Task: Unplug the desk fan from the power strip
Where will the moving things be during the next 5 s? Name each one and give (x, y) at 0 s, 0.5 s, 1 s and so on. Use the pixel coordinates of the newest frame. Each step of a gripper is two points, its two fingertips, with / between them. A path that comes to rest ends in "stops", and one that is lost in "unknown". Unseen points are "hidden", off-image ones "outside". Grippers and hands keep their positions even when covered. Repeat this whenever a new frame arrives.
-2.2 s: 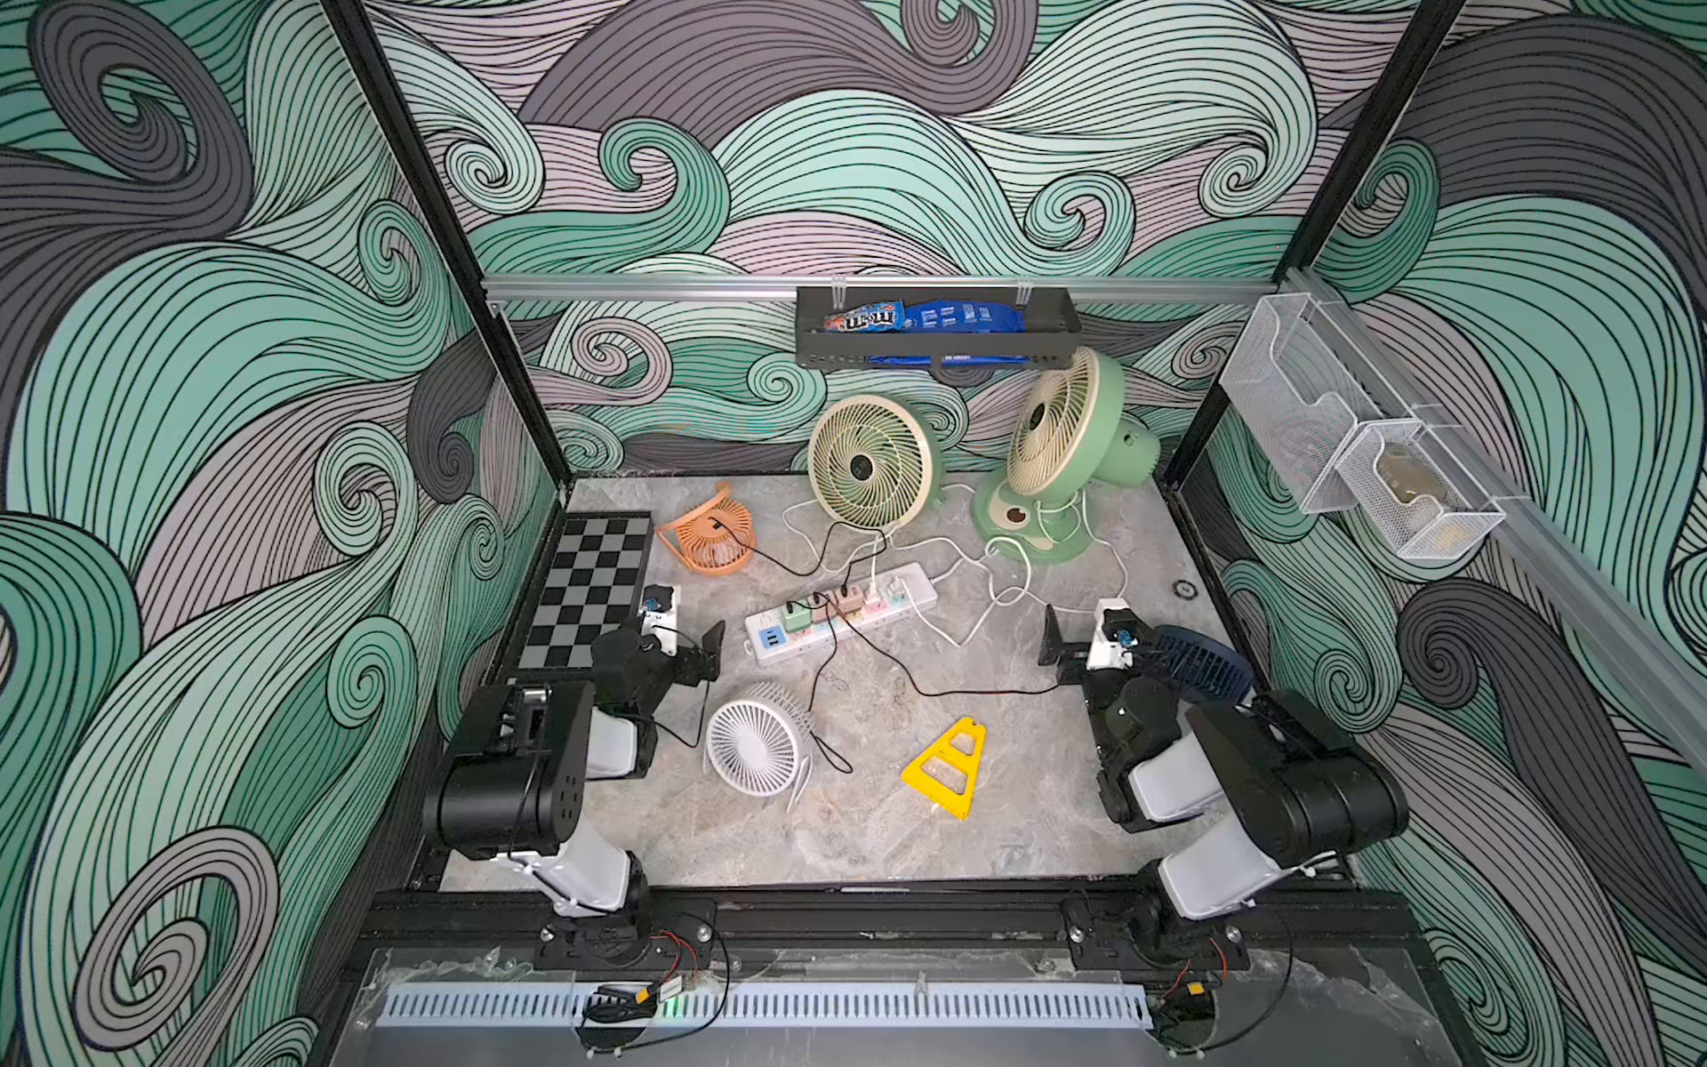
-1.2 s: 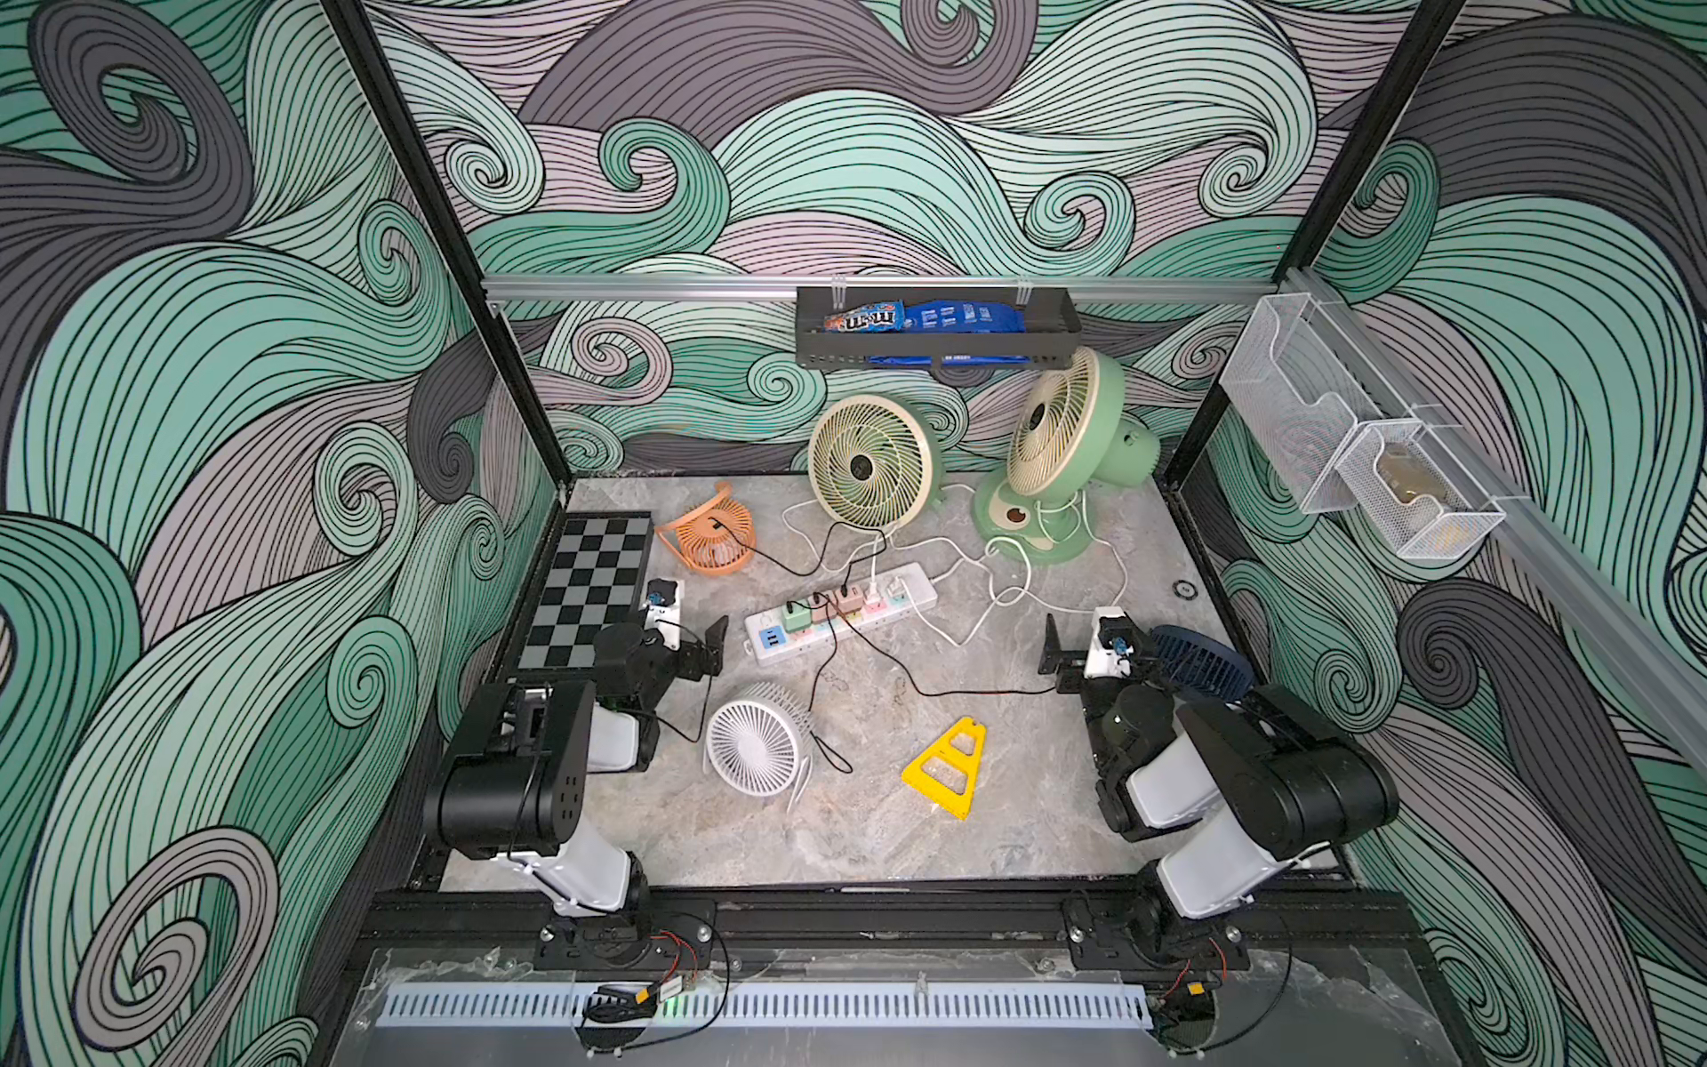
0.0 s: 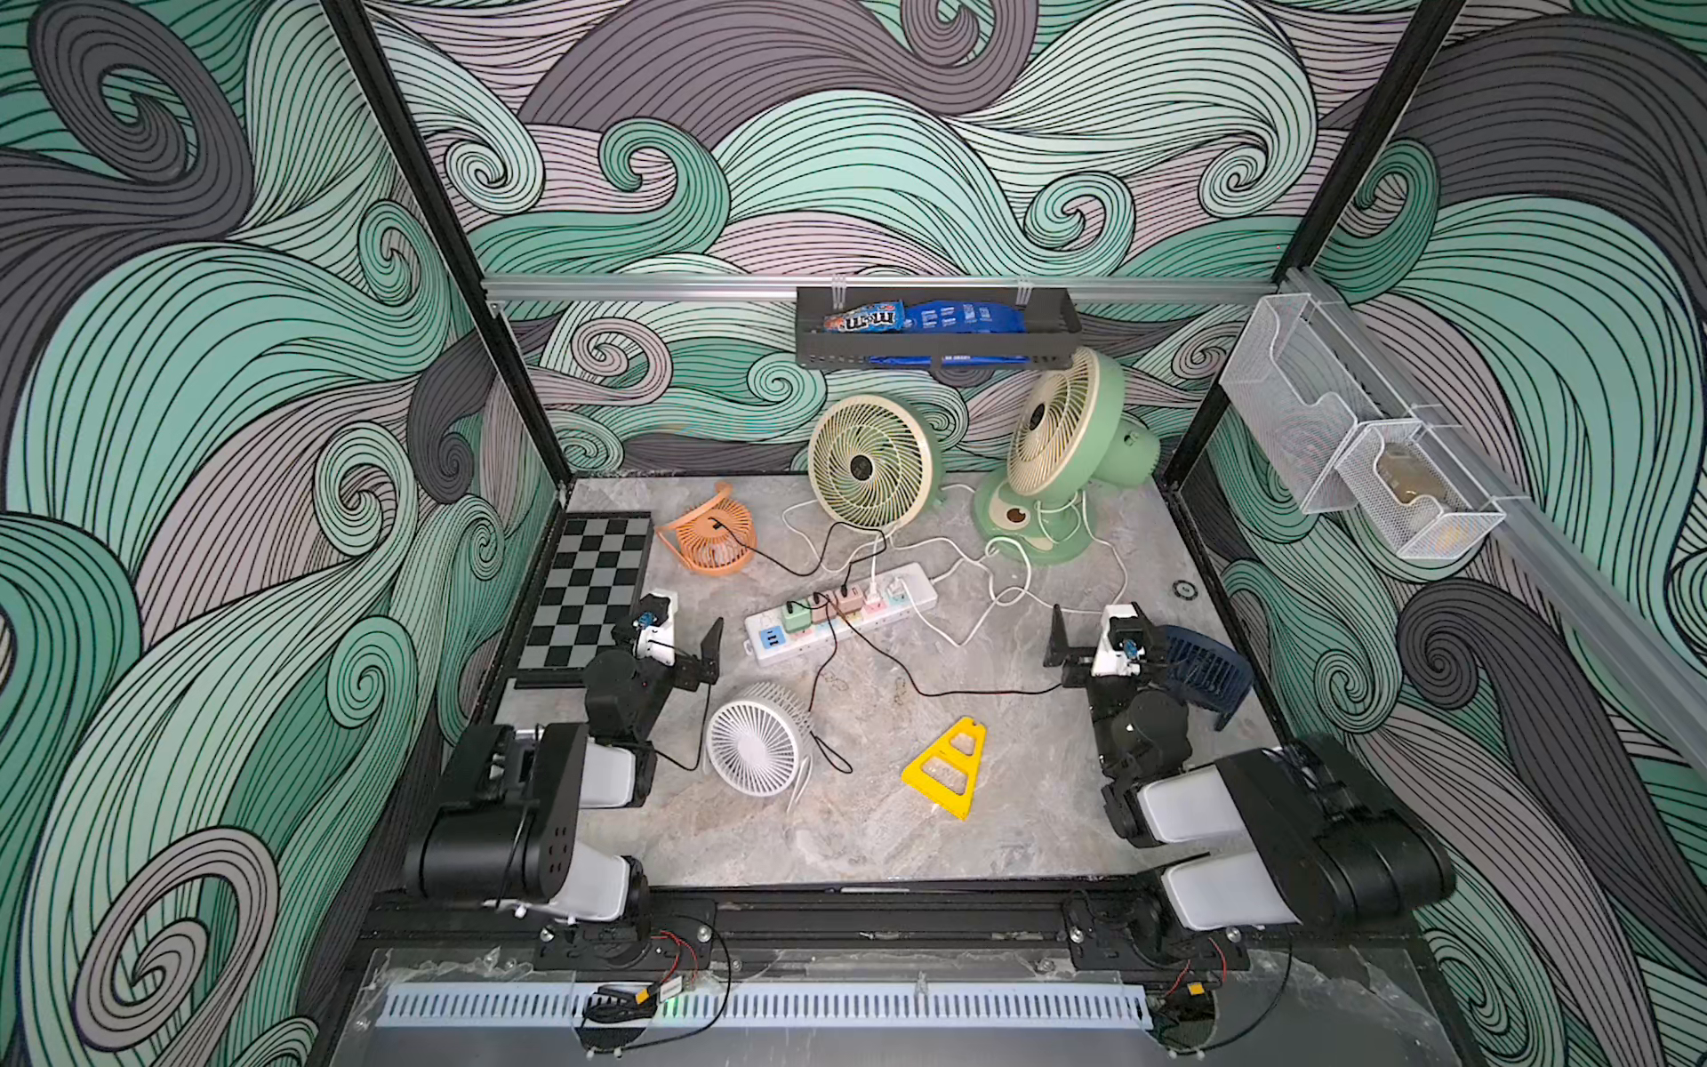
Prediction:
left gripper: (720, 619)/(661, 619) (727, 583)/(680, 578) (739, 590)/(707, 572) (753, 628)/(729, 604) (770, 631)/(751, 606) (786, 634)/(773, 607) (795, 633)/(785, 608) stops
right gripper: (1056, 606)/(1110, 606) (1022, 563)/(1073, 558) (953, 585)/(997, 568) (886, 620)/(921, 598) (853, 624)/(884, 607) (821, 628)/(847, 615) (810, 630)/(832, 619) stops

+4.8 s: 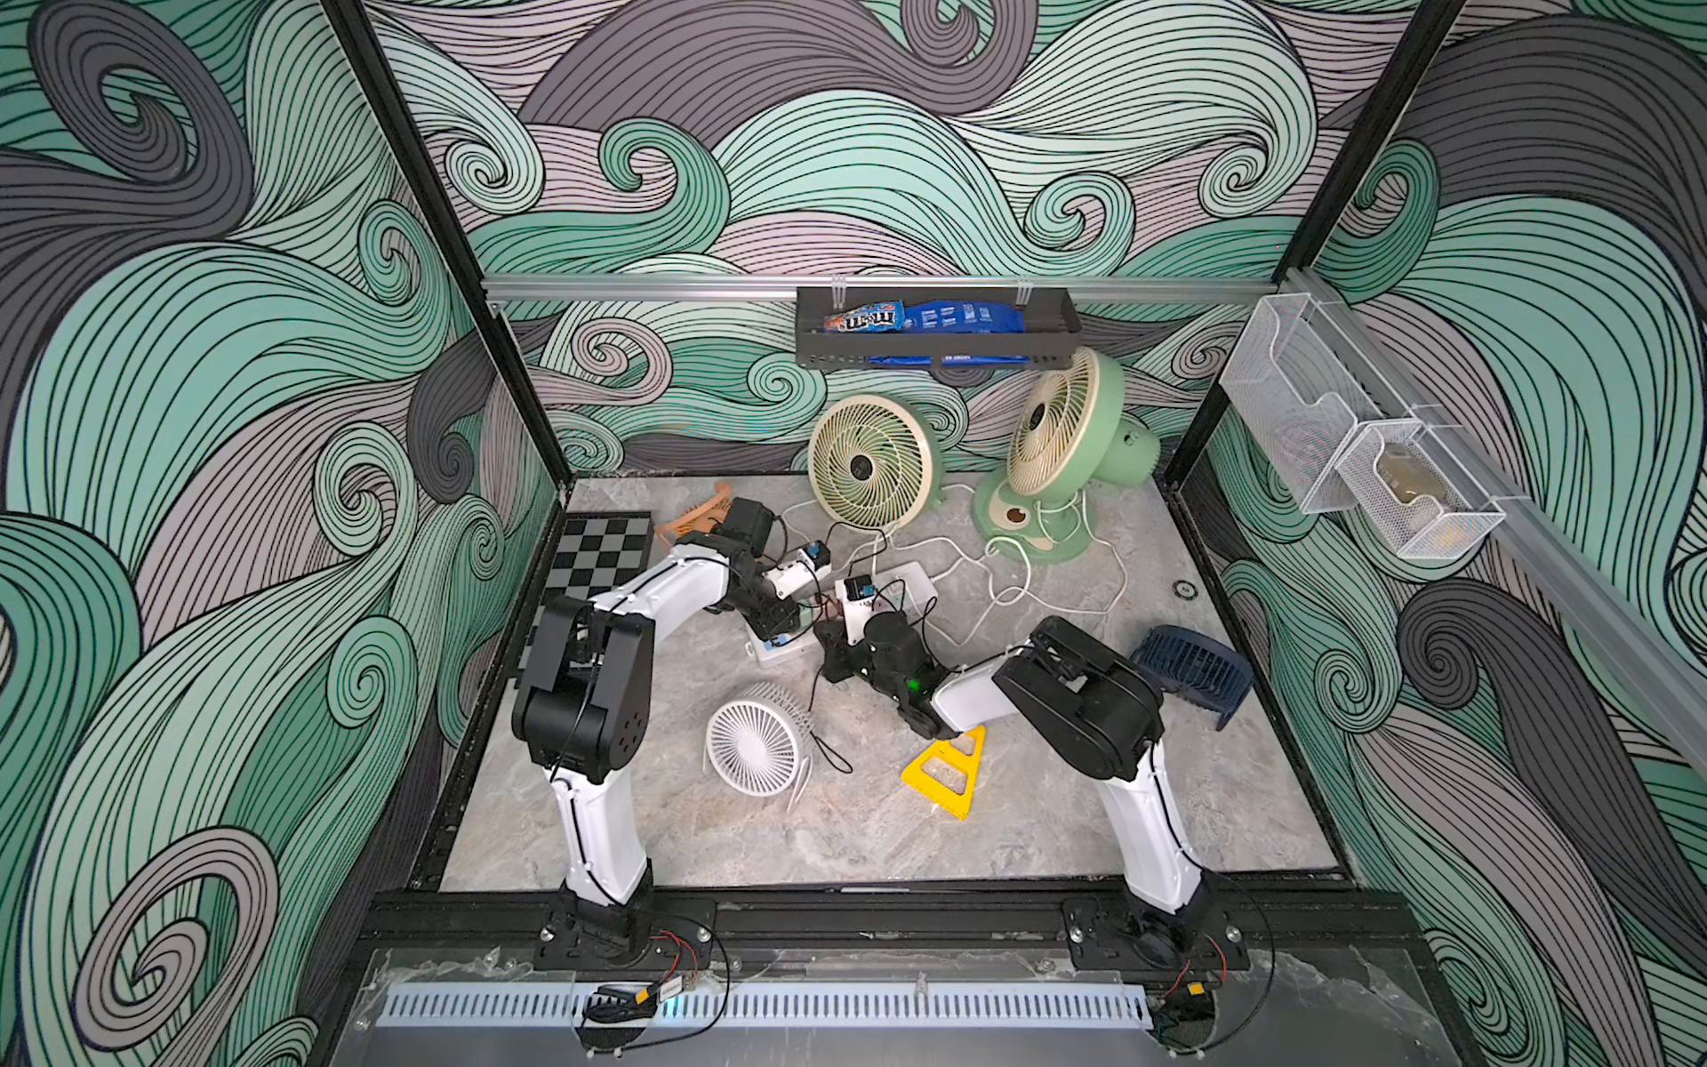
green plug adapter: (798, 616) (798, 616) (798, 616) (798, 616) (798, 616) (798, 615) (764, 615) (720, 659) (709, 686) stops
left gripper: (806, 627)/(789, 611) (806, 627)/(792, 613) (806, 627)/(792, 614) (806, 627)/(792, 614) (806, 627)/(792, 614) (801, 625)/(789, 610) (764, 627)/(753, 610) (715, 672)/(712, 651) (701, 699)/(704, 678) (696, 715)/(699, 688) (689, 650)/(681, 626)
right gripper: (811, 627)/(832, 619) (811, 627)/(832, 619) (811, 627)/(832, 619) (811, 627)/(832, 619) (811, 627)/(832, 619) (811, 620)/(832, 611) (838, 608)/(858, 599) (861, 600)/(880, 592) (848, 619)/(867, 611) stops

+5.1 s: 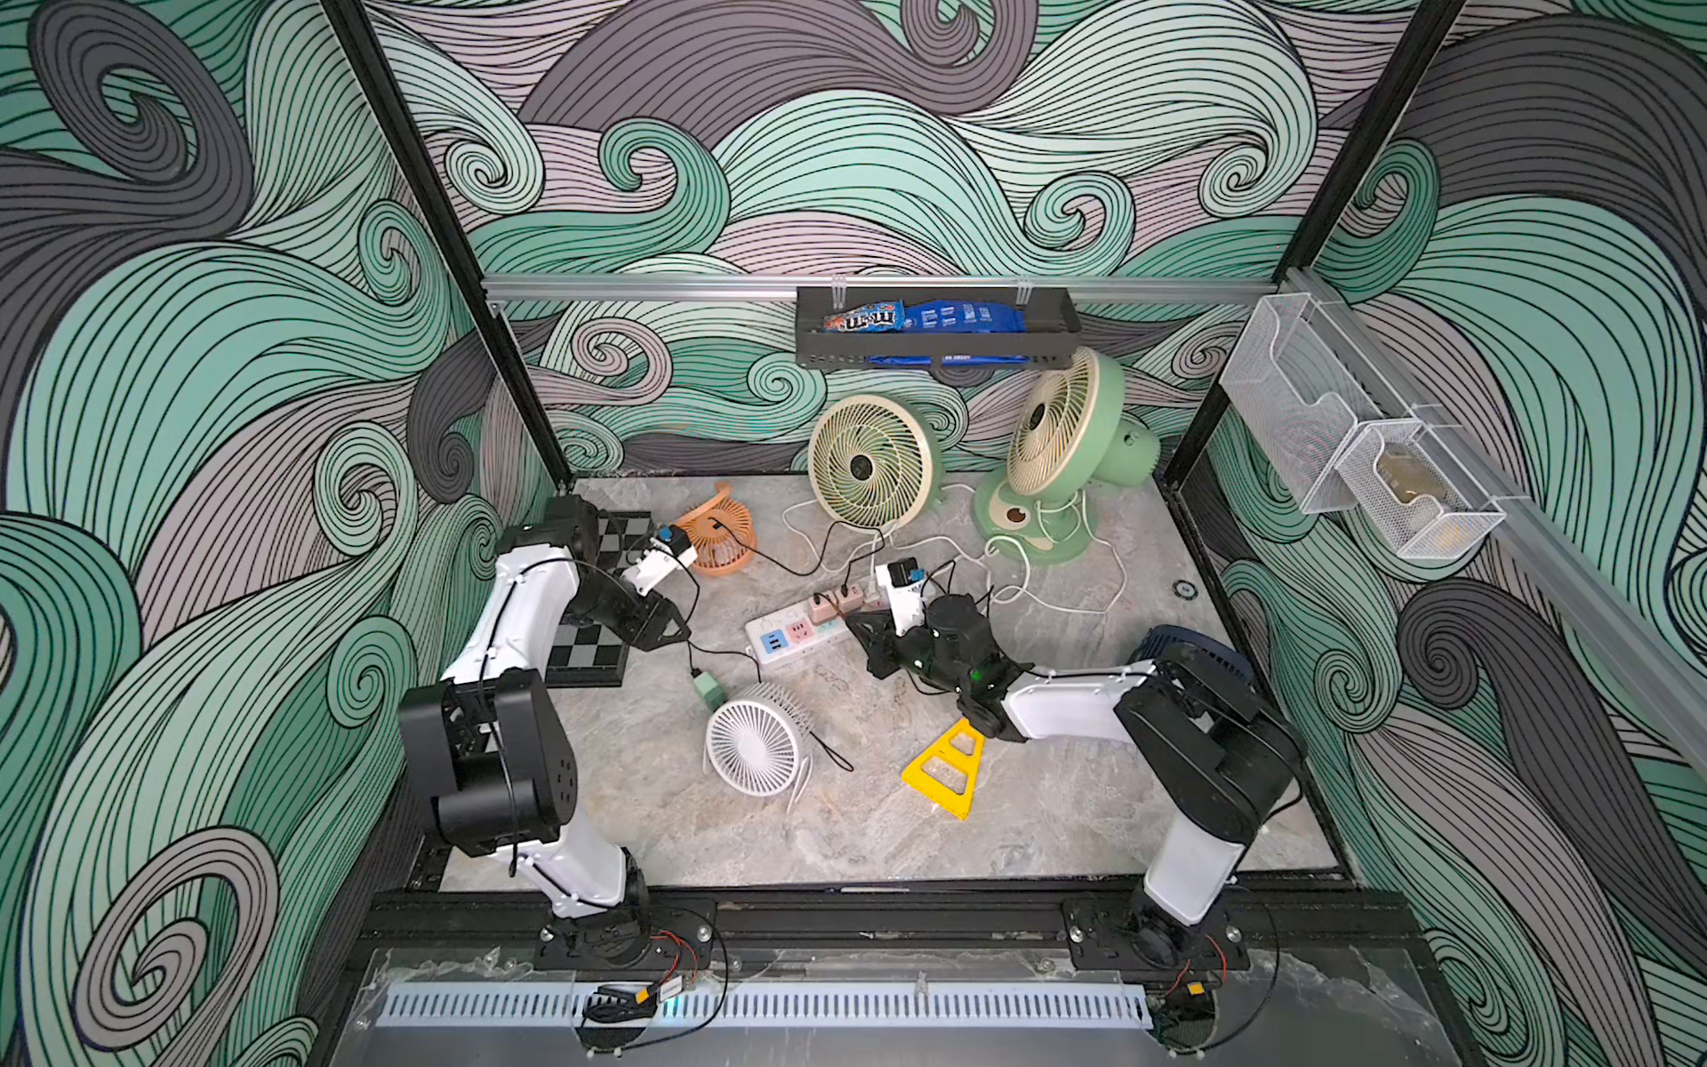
left gripper: (688, 638)/(678, 614) (765, 614)/(750, 595) (798, 622)/(784, 603) (811, 619)/(797, 601) (823, 616)/(809, 600) stops

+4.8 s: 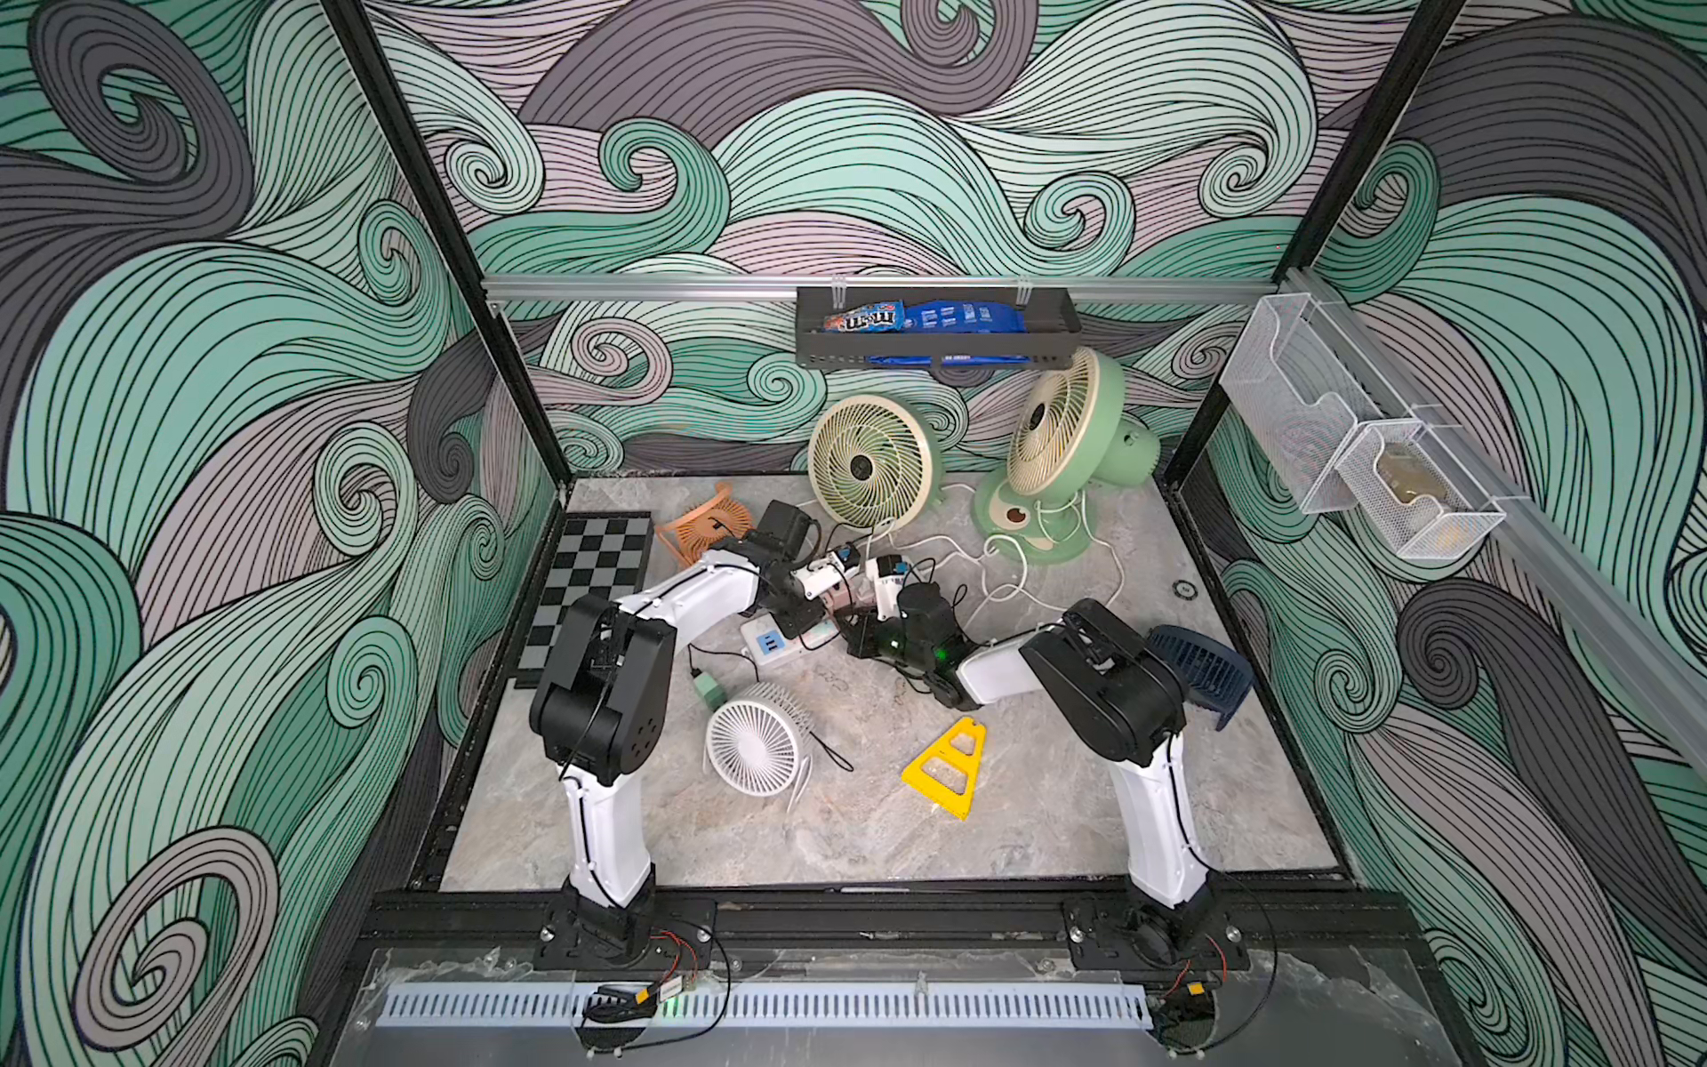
pink plug adapter: hidden hidden (824, 608) (845, 604) (865, 600) (914, 612) (969, 655) (985, 676) (995, 687) stops
yellow triangular plastic frame: (947, 768) (947, 768) (947, 768) (947, 768) (947, 768) (948, 770) (954, 783) (963, 804) stops
left gripper: (827, 619)/(814, 606) (826, 619)/(812, 606) (824, 619)/(811, 606) (846, 614)/(833, 599) (867, 609)/(856, 593) (913, 621)/(905, 604) (956, 665)/(964, 643) (950, 683)/(968, 660) (934, 682)/(956, 659) (874, 660)/(891, 638) (817, 641)/(830, 617)
right gripper: (835, 619)/(851, 611) (835, 619)/(851, 611) (835, 619)/(851, 611) (879, 598)/(895, 590) (923, 578)/(939, 570) (983, 567)/(999, 560) (1041, 585)/(1057, 580) (1042, 591)/(1058, 586) (1021, 595)/(1038, 590) (952, 602)/(968, 595) (887, 610)/(903, 602)

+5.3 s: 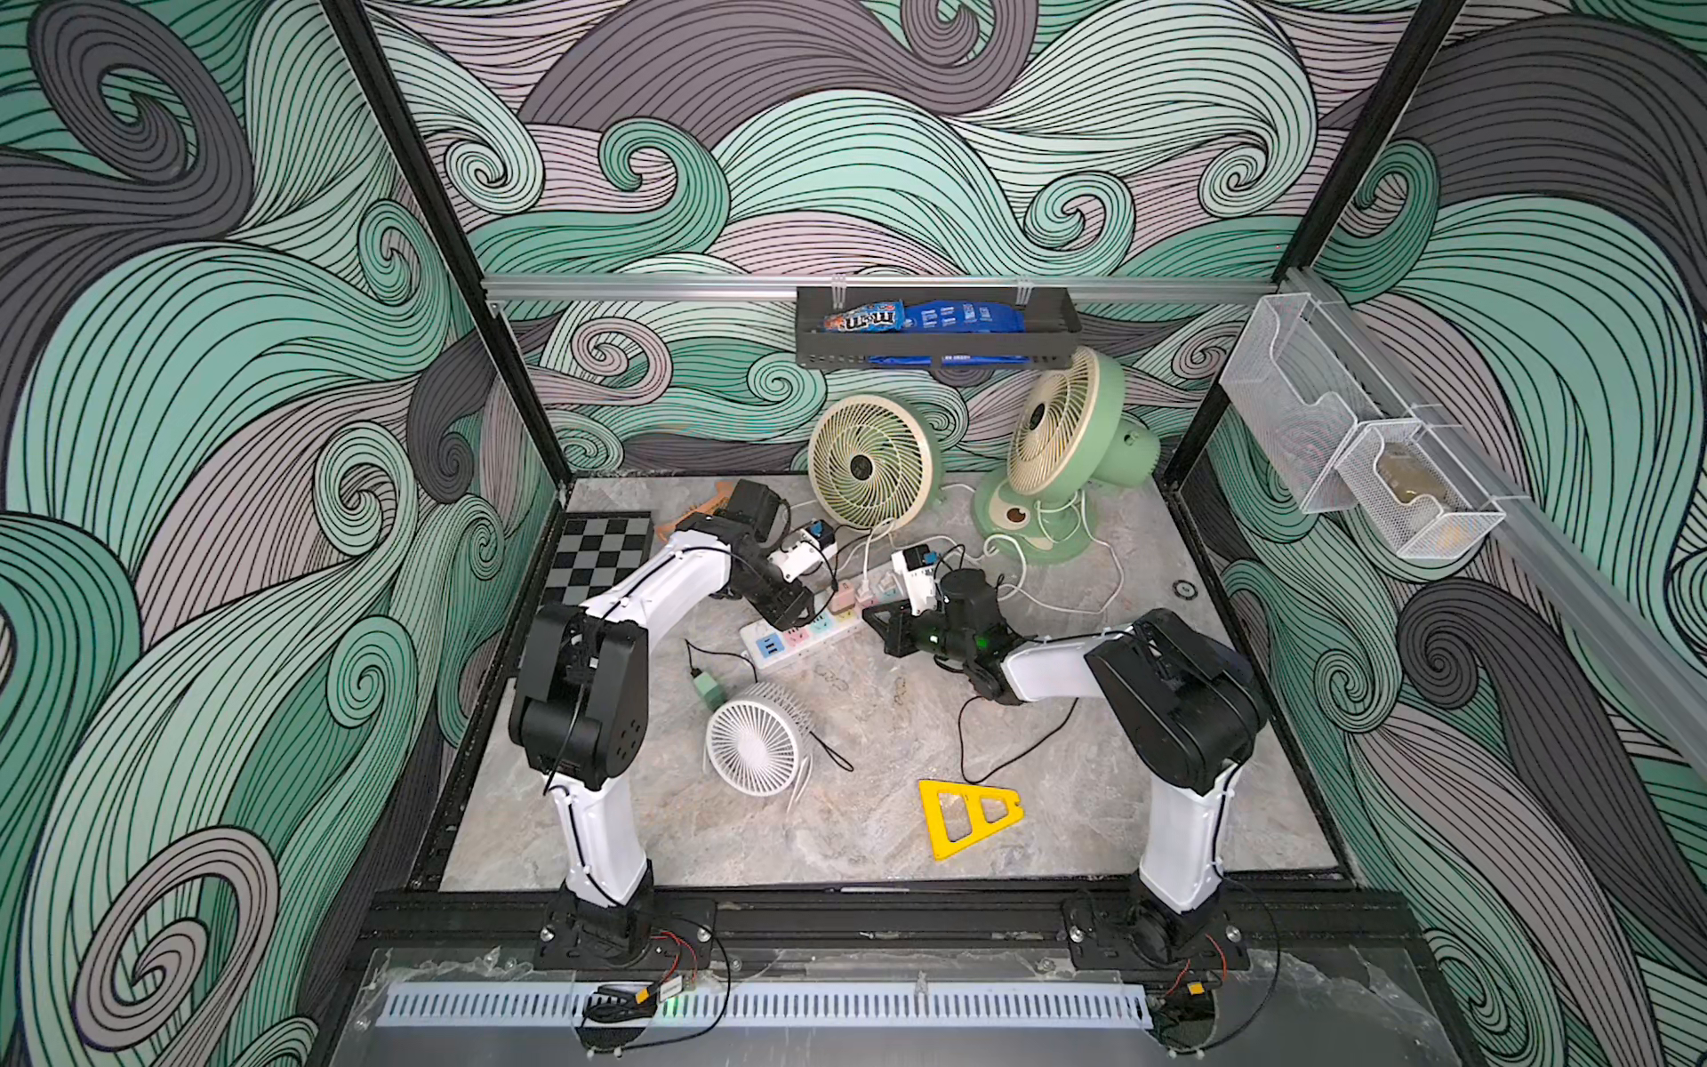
left gripper: (803, 627)/(814, 603) (814, 616)/(820, 592) (824, 615)/(829, 591) (835, 616)/(837, 592) (845, 611)/(837, 592) stops

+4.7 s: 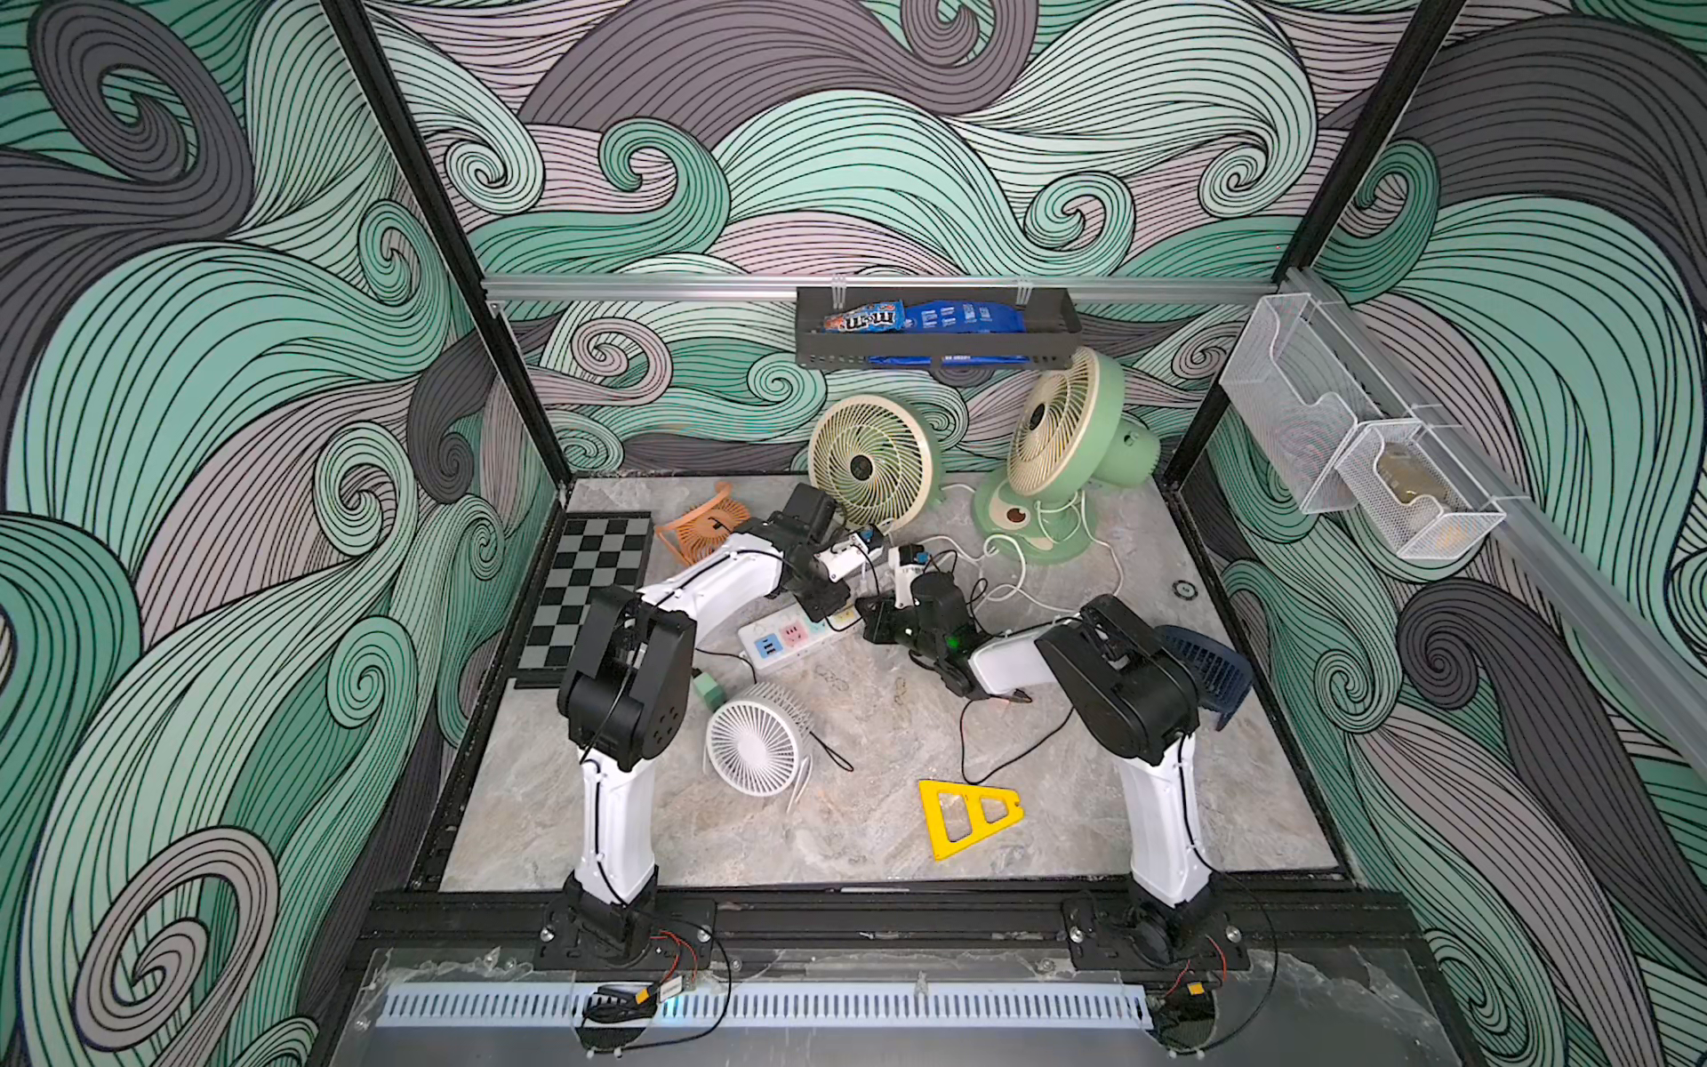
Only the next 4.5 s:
pink plug adapter: hidden hidden hidden hidden hidden (779, 579) (736, 582) (706, 588) (707, 598) (709, 601)
left gripper: (848, 608)/(835, 595) (851, 611)/(837, 598) (851, 611)/(837, 598) (851, 613)/(837, 600) (844, 609)/(831, 596) (792, 589)/(791, 571) (734, 590)/(737, 571) (701, 598)/(706, 577) (700, 609)/(705, 587) (698, 615)/(705, 589)

